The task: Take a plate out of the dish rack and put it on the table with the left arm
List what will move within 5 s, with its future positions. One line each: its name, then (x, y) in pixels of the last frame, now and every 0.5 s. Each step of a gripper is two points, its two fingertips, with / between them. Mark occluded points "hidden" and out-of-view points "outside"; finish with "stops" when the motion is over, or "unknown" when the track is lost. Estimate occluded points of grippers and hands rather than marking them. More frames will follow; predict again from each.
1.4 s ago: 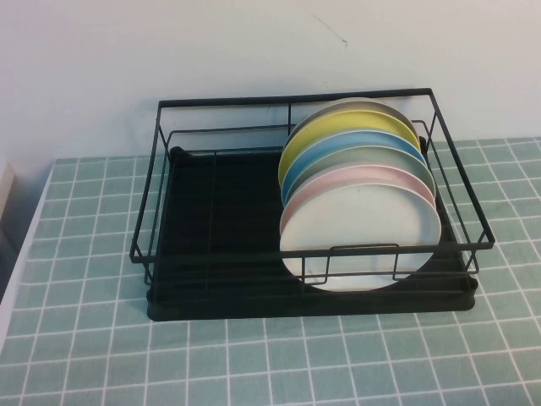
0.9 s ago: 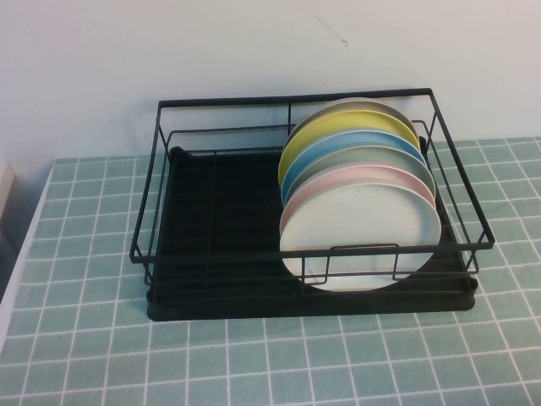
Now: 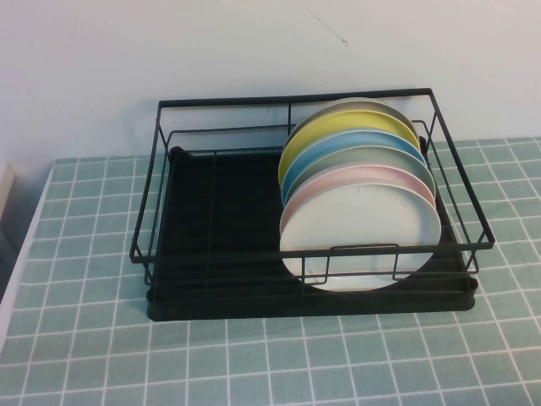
white plate: (360, 237) (360, 237) (360, 237) (360, 237) (360, 237) (361, 237) (363, 237) (365, 242) (371, 262) (378, 283) (380, 328)
robot's left gripper: outside outside outside (68, 246)/(68, 246) (214, 214)/(214, 214) (288, 175)/(311, 194) (313, 197)/(334, 214) (321, 202)/(338, 215) (320, 133)/(326, 138) (327, 130)/(335, 133) (309, 316)/(316, 317)

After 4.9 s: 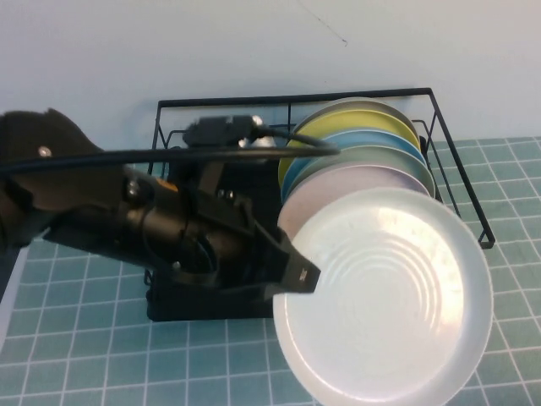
white plate: (383, 299) (382, 339) (375, 357) (372, 365) stops
robot's left gripper: (311, 282)/(318, 284) (322, 344)/(328, 342) (305, 353)/(330, 344) (224, 248)/(252, 240) (176, 222)/(176, 222) (126, 350)/(127, 350) outside (43, 287)/(43, 287) outside outside unknown

